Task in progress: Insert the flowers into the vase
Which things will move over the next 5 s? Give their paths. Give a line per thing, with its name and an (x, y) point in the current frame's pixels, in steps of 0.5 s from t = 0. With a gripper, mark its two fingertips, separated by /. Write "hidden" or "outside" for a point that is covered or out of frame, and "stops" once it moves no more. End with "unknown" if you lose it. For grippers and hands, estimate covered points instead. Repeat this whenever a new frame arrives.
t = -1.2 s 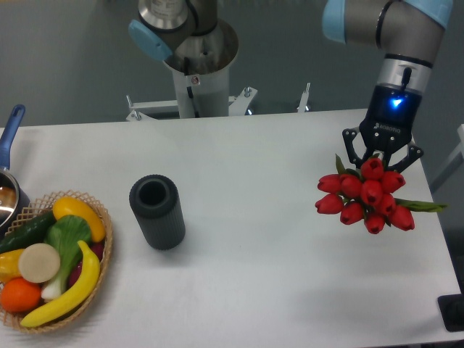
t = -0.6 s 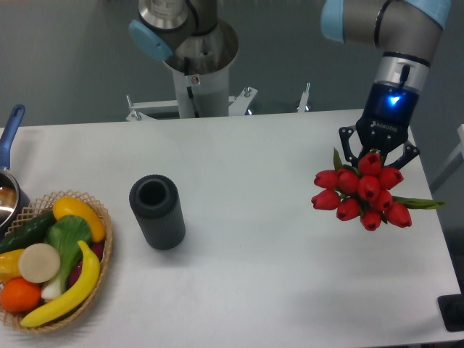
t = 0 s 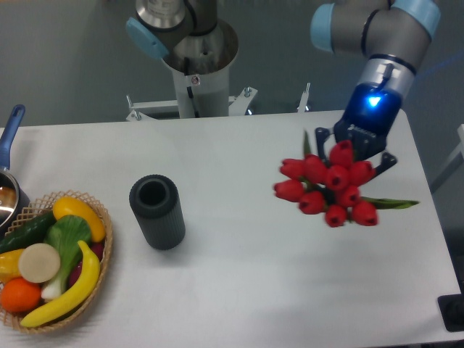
red tulip bouquet: (331, 186) (241, 159) (146, 120) (134, 123) (122, 126) (123, 141) (130, 159) (138, 166) (145, 169) (152, 172) (156, 173)
gripper: (334, 201)/(324, 196) (244, 190)/(235, 183) (155, 154)/(148, 146) (120, 147)/(114, 138) (122, 154)/(116, 145) (129, 169)/(123, 160) (138, 185)/(132, 176) (148, 190)/(141, 181) (163, 198)/(145, 175) (165, 199)/(143, 169) (170, 197)/(142, 161)

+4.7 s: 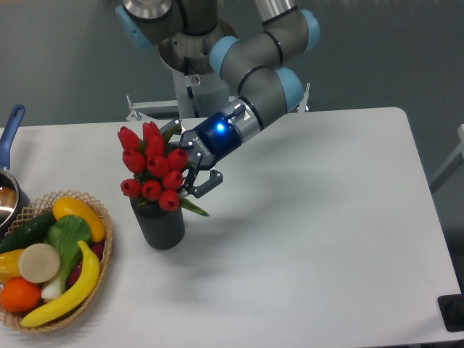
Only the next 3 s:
red tulip bouquet: (154, 173) (156, 173) (157, 173) (155, 174) (150, 171) (145, 167) (141, 163)
gripper: (166, 197)/(142, 166) (172, 198)/(144, 163) (173, 199)/(145, 165) (179, 202)/(150, 169) (183, 197)/(154, 166) (195, 185)/(165, 158) (260, 166)/(224, 148)

